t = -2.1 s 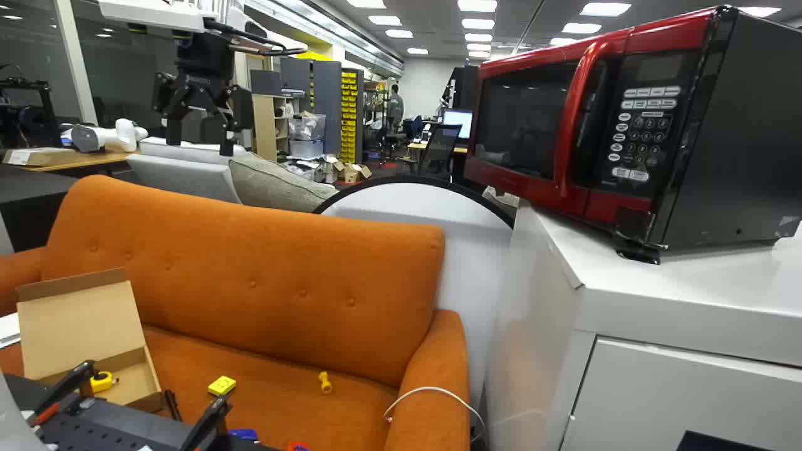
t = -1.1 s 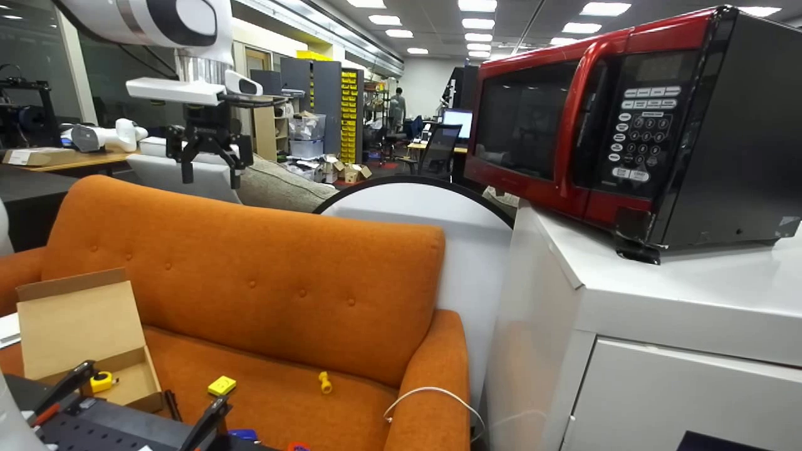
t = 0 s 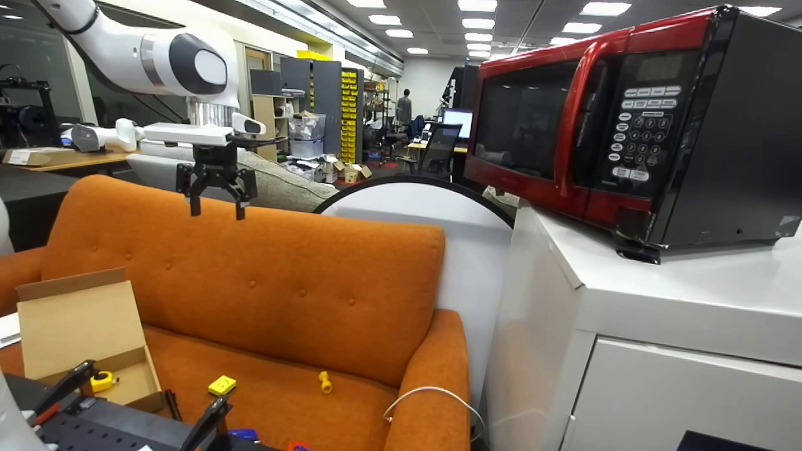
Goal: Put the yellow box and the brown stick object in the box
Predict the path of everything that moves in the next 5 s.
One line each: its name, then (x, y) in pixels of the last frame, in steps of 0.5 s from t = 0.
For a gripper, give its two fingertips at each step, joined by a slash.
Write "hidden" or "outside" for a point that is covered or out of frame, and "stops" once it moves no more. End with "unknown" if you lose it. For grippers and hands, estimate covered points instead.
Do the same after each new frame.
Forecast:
gripper: (241, 218)/(199, 215) (229, 267)/(188, 263) (223, 279)/(182, 273) (220, 298)/(181, 290) (215, 332)/(179, 323) (216, 328)/(180, 319) (220, 350)/(187, 340) (220, 372)/(190, 362) (221, 372)/(191, 362) (232, 375)/(203, 365) (230, 400)/(201, 391)

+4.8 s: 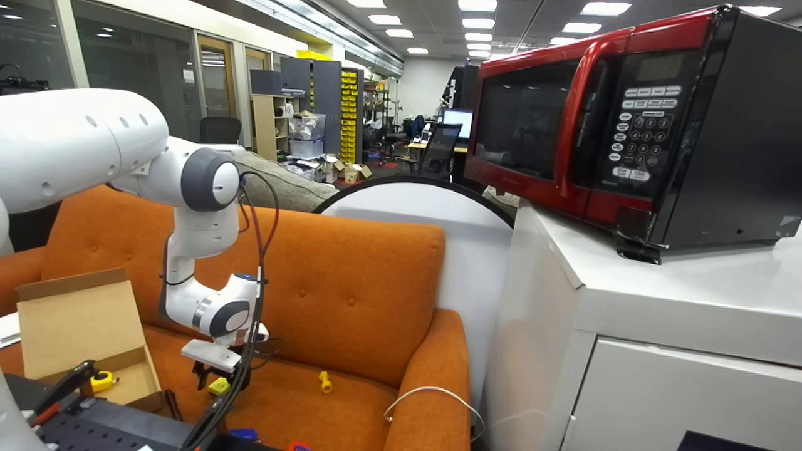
small yellow box: (222, 386) (222, 386) (219, 385) (216, 381) (180, 363) (134, 370) (103, 388) (110, 404) stops
gripper: (232, 396)/(203, 386) (232, 391)/(204, 382) (230, 388)/(208, 381) (229, 384)/(214, 379) (192, 366)/(175, 360) (143, 366)/(123, 359) (118, 368)/(92, 353) (167, 361)/(138, 347) (188, 389)/(157, 376) (204, 401)/(169, 393) (198, 407)/(162, 402)

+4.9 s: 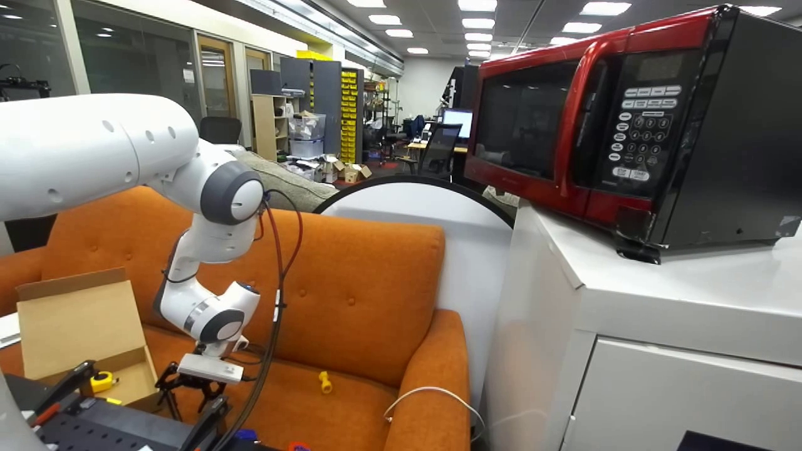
dark brown stick: (173, 406) (173, 406) (173, 406) (183, 405) (178, 407) (197, 387) (188, 352) (147, 363) (124, 381) (125, 392) (125, 392)
gripper: (199, 407)/(162, 401) (188, 411)/(151, 407) (199, 419)/(164, 416) (201, 419)/(186, 417) (181, 417)/(174, 416) (202, 395)/(196, 394) (193, 361)/(187, 359) (146, 365)/(139, 364) (127, 378)/(110, 374) (142, 358)/(109, 347) (149, 354)/(115, 344)

